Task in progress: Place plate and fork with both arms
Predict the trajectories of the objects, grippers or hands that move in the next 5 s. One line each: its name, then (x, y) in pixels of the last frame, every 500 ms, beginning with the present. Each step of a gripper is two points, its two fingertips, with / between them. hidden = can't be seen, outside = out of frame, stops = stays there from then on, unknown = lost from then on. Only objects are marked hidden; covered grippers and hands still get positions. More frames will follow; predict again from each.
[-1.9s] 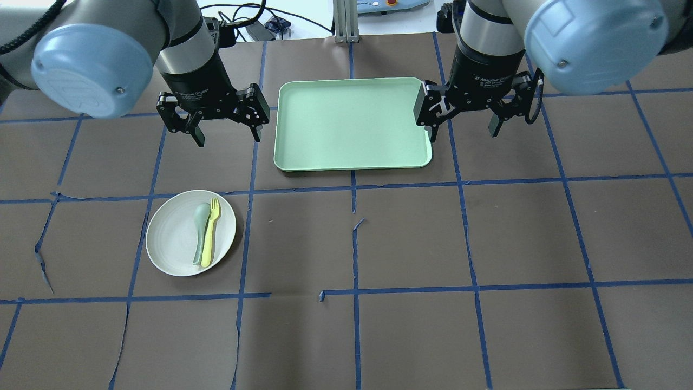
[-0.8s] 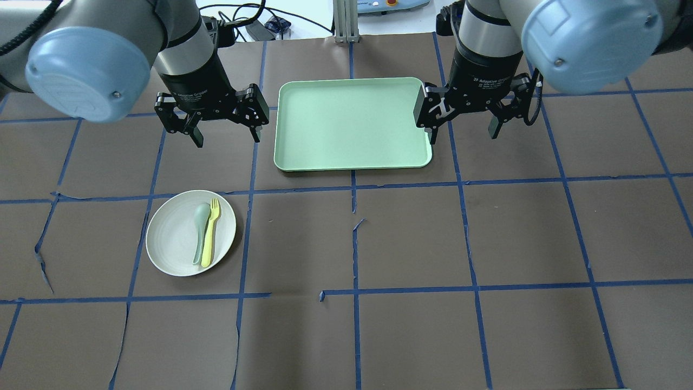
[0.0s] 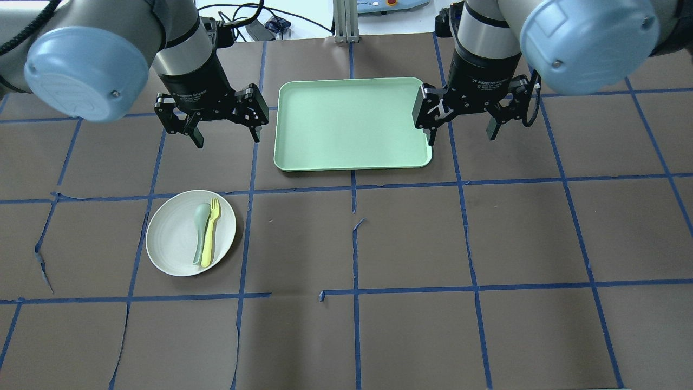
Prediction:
white round plate: (191, 233) (191, 233) (191, 233) (191, 233) (191, 233) (191, 233) (191, 233) (193, 229) (209, 197) (225, 165) (257, 140)
yellow plastic fork: (210, 232) (210, 232) (210, 232) (210, 232) (210, 232) (210, 232) (210, 232) (212, 227) (228, 196) (245, 164) (275, 139)
pale green spoon: (200, 231) (200, 231) (200, 231) (200, 231) (200, 231) (200, 231) (200, 231) (202, 227) (218, 196) (233, 165) (263, 140)
robot's left gripper: (205, 145)/(256, 139) (207, 147)/(258, 141) (205, 151)/(257, 145) (160, 148)/(209, 143) (113, 179)/(154, 178) (127, 222)/(159, 222) (143, 235)/(169, 234) (154, 238)/(165, 237) (154, 221)/(156, 221) (167, 191)/(169, 191) (219, 140)/(221, 139)

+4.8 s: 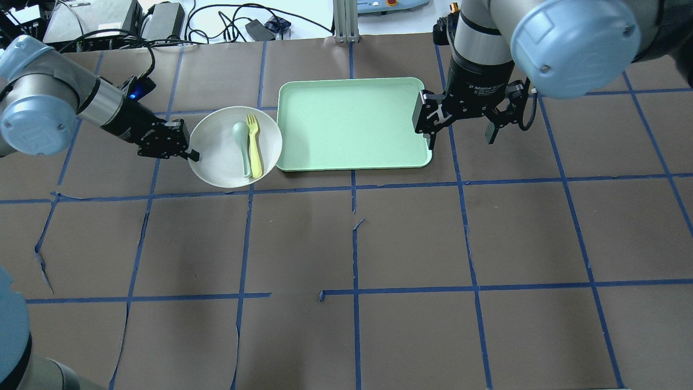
white round plate: (235, 146) (290, 130) (342, 116) (350, 115) (357, 114) stops
yellow plastic fork: (254, 145) (307, 131) (356, 117) (364, 116) (371, 115) stops
pale green spoon: (243, 146) (296, 132) (345, 118) (353, 117) (360, 117) stops
robot's left gripper: (196, 160)/(197, 159) (259, 126)/(260, 126) (305, 124)/(306, 124) (316, 117)/(317, 116) (320, 119)/(321, 119) (308, 111)/(328, 105) (262, 114)/(297, 107) (210, 127)/(254, 126) (181, 139)/(230, 138) (180, 155)/(229, 153) (182, 159)/(230, 157)
robot's right gripper: (433, 145)/(487, 140) (433, 144)/(486, 139) (432, 144)/(486, 140) (431, 144)/(485, 140) (432, 144)/(485, 139) (429, 140)/(482, 135) (414, 111)/(462, 109) (399, 96)/(439, 95) (384, 101)/(417, 101) (373, 102)/(398, 103) (368, 112)/(390, 113)

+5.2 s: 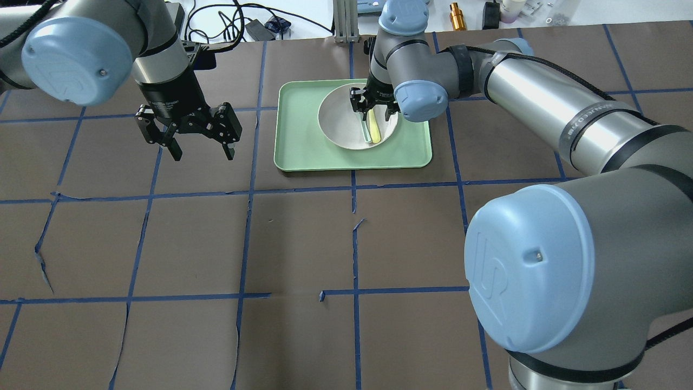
yellow plastic fork: (372, 117) (372, 117) (373, 117) (373, 117) (375, 116) (383, 108) (391, 101) (399, 97) (405, 113) (404, 118) (405, 118)
robot's right gripper: (366, 116)/(387, 117) (368, 121)/(386, 121) (369, 124)/(385, 124) (370, 126)/(385, 126) (375, 126)/(379, 126) (374, 125)/(377, 125) (378, 110)/(381, 110) (401, 111)/(405, 111) (404, 129)/(408, 129) stops

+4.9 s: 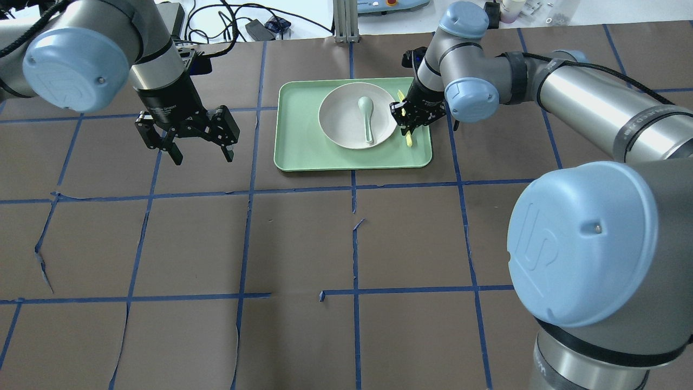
robot's left gripper: (183, 162)/(230, 159) (183, 163)/(230, 160) (185, 147)/(232, 145) (177, 106)/(225, 104) (175, 103)/(224, 100) (179, 116)/(227, 113) (177, 131)/(226, 125) (170, 153)/(222, 146) (174, 153)/(226, 147) (184, 154)/(238, 148) (180, 149)/(235, 144)
robot's right gripper: (406, 131)/(409, 131) (405, 128)/(419, 128) (421, 112)/(459, 109) (439, 113)/(485, 107) (441, 121)/(488, 115) (439, 122)/(487, 118) (446, 120)/(497, 116) (447, 115)/(501, 112) stops

